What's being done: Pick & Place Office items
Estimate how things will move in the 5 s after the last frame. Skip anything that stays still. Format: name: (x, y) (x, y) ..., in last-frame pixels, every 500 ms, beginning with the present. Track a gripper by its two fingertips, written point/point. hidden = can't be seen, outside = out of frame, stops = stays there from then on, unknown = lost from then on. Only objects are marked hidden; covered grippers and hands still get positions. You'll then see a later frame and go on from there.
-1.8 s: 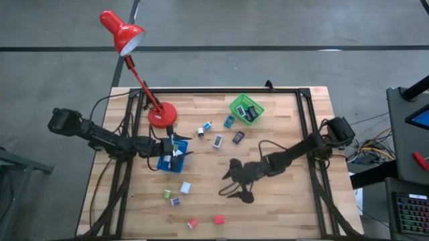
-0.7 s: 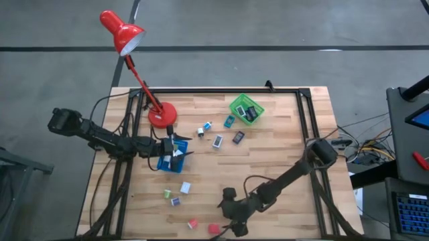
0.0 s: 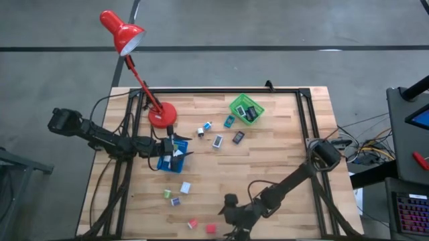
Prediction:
robot's left gripper: (193, 140)/(194, 152) (195, 149)/(195, 161) (203, 168)/(199, 180) (203, 195)/(198, 208) (209, 213)/(203, 226) (214, 221)/(208, 234) (213, 222)/(208, 236) (213, 223)/(209, 236) (214, 224)/(209, 237) (213, 223)/(209, 234) (212, 223)/(209, 230)
robot's right gripper: (223, 235)/(218, 214) (224, 228)/(220, 208) (232, 210)/(231, 190) (242, 195)/(244, 176) (244, 191)/(247, 172) stops

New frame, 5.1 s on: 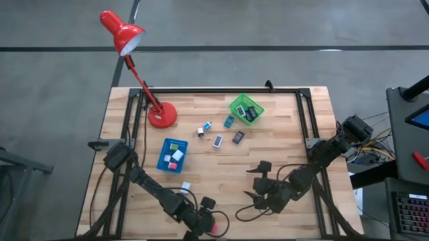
red block-shaped sharpener: (212, 228) (211, 226) (211, 220) (203, 194) (196, 178) (195, 168) (193, 159) (191, 151) (187, 147) (188, 148) (193, 152)
robot's left gripper: (212, 223)/(209, 229) (211, 220)/(208, 226) (214, 217)/(211, 223) (205, 191)/(204, 199) (199, 175)/(198, 182) (199, 168)/(199, 176) (197, 156)/(197, 164) (193, 148)/(193, 156) (187, 144)/(188, 151) (186, 144)/(187, 150) (198, 152)/(199, 159)
robot's right gripper: (244, 190)/(247, 172) (244, 190)/(247, 172) (244, 189)/(247, 170) (241, 187)/(245, 168) (233, 189)/(235, 167) (219, 179)/(221, 159) (209, 170)/(211, 150) (208, 160)/(209, 140) (209, 160)/(210, 140) (213, 160)/(214, 141) (219, 157)/(220, 138)

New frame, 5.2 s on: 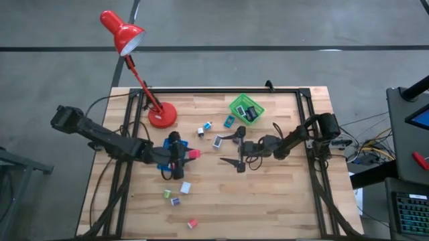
red block-shaped sharpener: (194, 154) (187, 155) (180, 155) (172, 156) (173, 157) (173, 157) (173, 158) (173, 159) hidden (172, 160) (172, 160)
robot's left gripper: (195, 151)/(196, 158) (180, 148)/(182, 154) (172, 152)/(174, 158) (170, 154)/(172, 160) (170, 155)/(172, 160) (172, 154)/(174, 162) (178, 153)/(180, 162) (188, 149)/(189, 159) (196, 146)/(197, 156) stops
robot's right gripper: (220, 157)/(221, 138) (220, 157)/(221, 138) (220, 157)/(221, 138) (220, 157)/(221, 138) (220, 157)/(221, 138) (220, 157)/(221, 138) (220, 157)/(220, 138) (219, 156)/(220, 137) (217, 155)/(218, 137) (222, 154)/(223, 137) (238, 151)/(235, 134)

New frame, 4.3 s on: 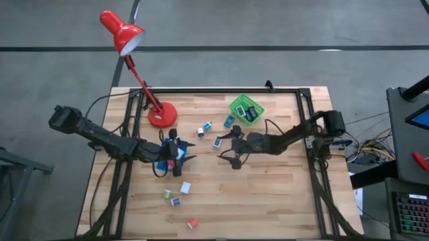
robot's right gripper: (217, 155)/(218, 138) (233, 152)/(232, 135) (243, 149)/(238, 134) (243, 147)/(236, 132) (244, 146)/(236, 132) (244, 146)/(236, 133) (244, 147)/(237, 134) (244, 145)/(241, 139) (243, 144)/(241, 139) (241, 145)/(239, 140) (232, 145)/(230, 140)

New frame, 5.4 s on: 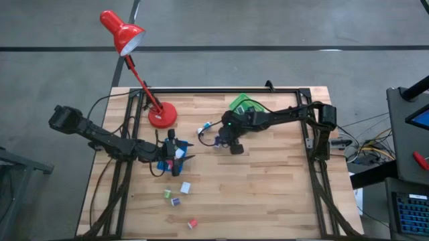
dark blue rectangular stamp: (220, 141) (213, 137) (212, 131) (210, 131) (212, 127) (217, 112) (227, 103) (234, 102) (241, 101) (243, 101) (244, 106)
robot's right gripper: (222, 143)/(221, 138) (214, 139)/(214, 134) (210, 133)/(211, 127) (210, 133)/(210, 127) (211, 130)/(212, 124) (216, 115)/(219, 110) (225, 106)/(230, 102) (237, 102)/(242, 100) (238, 103)/(243, 100) (241, 103)/(245, 101) (245, 107)/(248, 104)

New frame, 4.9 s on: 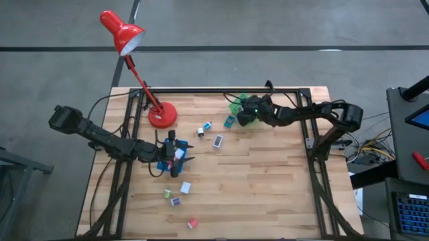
robot's right gripper: (243, 106)/(247, 104) (244, 111)/(248, 108) (244, 111)/(248, 108) (243, 111)/(250, 107) (234, 111)/(241, 104) (228, 123)/(232, 114) (222, 143)/(222, 133) (231, 148)/(230, 139) (232, 147)/(231, 137) (233, 140)/(233, 130) (239, 138)/(237, 124)

